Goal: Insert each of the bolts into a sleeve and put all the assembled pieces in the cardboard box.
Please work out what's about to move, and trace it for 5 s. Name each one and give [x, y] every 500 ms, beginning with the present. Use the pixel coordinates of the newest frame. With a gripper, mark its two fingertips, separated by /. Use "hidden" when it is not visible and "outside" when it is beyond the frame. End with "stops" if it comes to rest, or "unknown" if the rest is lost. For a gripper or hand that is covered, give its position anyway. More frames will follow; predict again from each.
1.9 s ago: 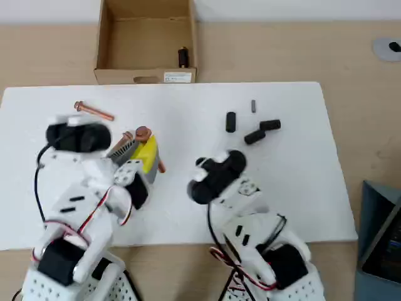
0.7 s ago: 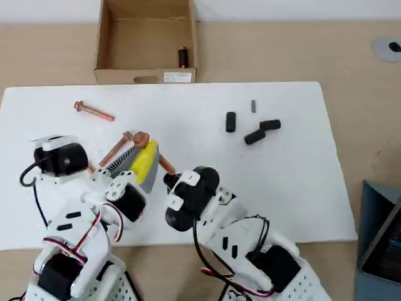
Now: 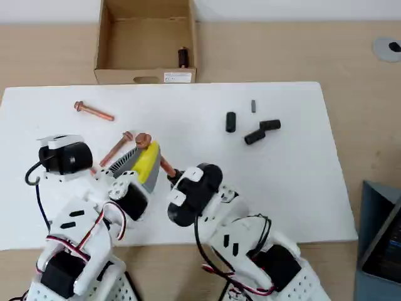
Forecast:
copper bolt: [158, 157] [171, 175] [176, 183] [186, 186] [203, 163] hidden [178, 44] hidden hidden hidden hidden
black sleeve: [177, 179] [179, 179] [179, 181] [182, 181] [200, 159] [198, 119] [179, 55] hidden hidden hidden hidden
left gripper: [145, 145]/[157, 142] [158, 164]/[170, 162] [162, 171]/[175, 170] [150, 158]/[174, 162] [114, 160]/[127, 160] [94, 173]/[101, 171] [94, 178]/[101, 177] stops
right gripper: [174, 184]/[182, 176] [175, 184]/[184, 176] [174, 185]/[183, 177] [177, 184]/[185, 176] [193, 160]/[205, 155] [189, 118]/[204, 115] [174, 57]/[186, 53] [167, 50]/[176, 44] [163, 57]/[169, 48] [161, 60]/[168, 51] [161, 62]/[169, 51]

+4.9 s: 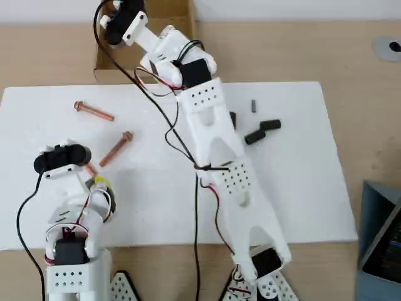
black sleeve: [231, 122] hidden hidden [231, 122] [231, 122] [231, 122] [230, 122] [229, 122] [232, 120] [233, 106] hidden
right gripper: [160, 63]/[168, 53] [168, 58]/[180, 44] [199, 62]/[216, 54] [223, 85]/[242, 82] [221, 110]/[243, 108] [219, 119]/[242, 116] [220, 123]/[240, 120] [222, 124]/[237, 122] [226, 120]/[238, 119] [231, 104]/[243, 103] [252, 101]/[264, 99]

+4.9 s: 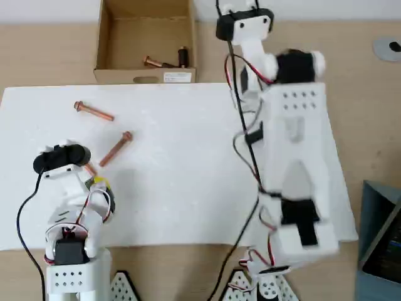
copper bolt: [117, 149] [117, 149] [117, 149] [117, 149] [117, 149] [117, 149] [116, 145] [115, 141] [115, 140] [117, 143] [118, 148]
black sleeve: hidden hidden hidden hidden hidden hidden hidden hidden [304, 161] [303, 172] [298, 147]
left gripper: [93, 177]/[100, 176] [89, 177]/[95, 176] [90, 162]/[102, 165] [93, 142]/[111, 151] [101, 136]/[119, 145] [109, 134]/[127, 141] [110, 132]/[124, 138] [110, 131]/[122, 134] [112, 130]/[121, 132] [113, 131]/[123, 132] [113, 143]/[124, 143]
right gripper: [246, 95]/[258, 93] [274, 124]/[286, 123] [286, 145]/[299, 144] [295, 164]/[308, 164] [297, 167]/[310, 168] [297, 167]/[310, 168] [297, 164]/[310, 165] [297, 161]/[310, 161] [297, 163]/[310, 163] [297, 170]/[310, 170] [291, 149]/[304, 148]

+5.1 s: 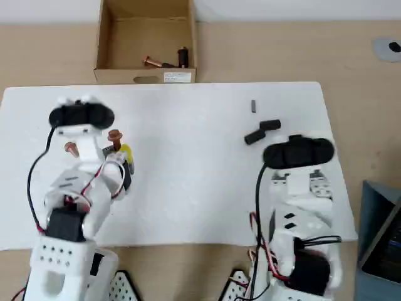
copper bolt: [118, 149] [122, 150] [143, 147] [156, 144] [163, 150] [174, 160] [186, 174] [189, 178] hidden hidden hidden
black sleeve: [296, 142] [251, 147] hidden [185, 170] [184, 169] [184, 170] [184, 172] [184, 173] [187, 163] [191, 148] [195, 133]
left gripper: [113, 145]/[125, 145] [117, 145]/[128, 142] [133, 142]/[145, 138] [145, 139]/[157, 135] [153, 144]/[165, 140] [163, 153]/[177, 151] [168, 158]/[187, 160] [160, 156]/[185, 159] [143, 157]/[167, 159] [123, 161]/[139, 162] [103, 165]/[112, 164]
right gripper: [289, 145]/[303, 144] [246, 151]/[258, 147] [200, 170]/[211, 163] [181, 175]/[190, 167] [180, 174]/[189, 166] [180, 175]/[189, 166] [179, 176]/[189, 168] [180, 176]/[189, 168] [181, 166]/[192, 159] [184, 150]/[196, 144] [187, 134]/[200, 129]

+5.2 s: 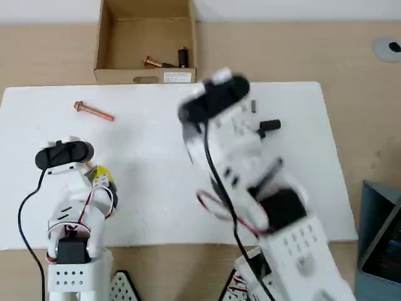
copper bolt: hidden hidden hidden hidden hidden [147, 32] hidden [138, 24] stops
black sleeve: [197, 127] [180, 52] hidden hidden hidden [142, 34] hidden [134, 25] stops
right gripper: [188, 128]/[202, 123] [174, 55]/[186, 50] [158, 41]/[167, 34] [155, 42]/[163, 34] [152, 43]/[159, 33] [147, 40]/[155, 20] [149, 36]/[161, 13] [170, 32]/[191, 13] [235, 16]/[268, 9] [266, 53]/[299, 55] [246, 124]/[281, 130]

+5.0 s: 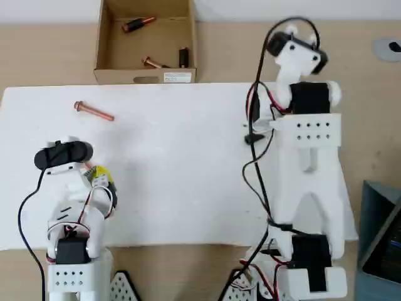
black sleeve: [254, 137] [254, 137] [254, 137] [254, 137] [254, 137] [254, 131] [253, 113] hidden hidden [290, 155] [288, 166]
left gripper: [94, 167]/[101, 166] [94, 167]/[101, 166] [94, 167]/[101, 166] [94, 167]/[101, 166] [94, 167]/[101, 166] [94, 167]/[101, 166] [94, 167]/[101, 166] [94, 168]/[101, 167] [87, 171]/[94, 169] [68, 161]/[76, 157] [59, 148]/[74, 144]
right gripper: [246, 124]/[281, 130] [239, 127]/[272, 137] [232, 122]/[264, 137] [244, 126]/[262, 144] [249, 131]/[258, 144] [249, 125]/[258, 137] [246, 106]/[257, 119] [266, 117]/[277, 127] [276, 146]/[288, 154] [283, 152]/[295, 160] [280, 164]/[293, 171]

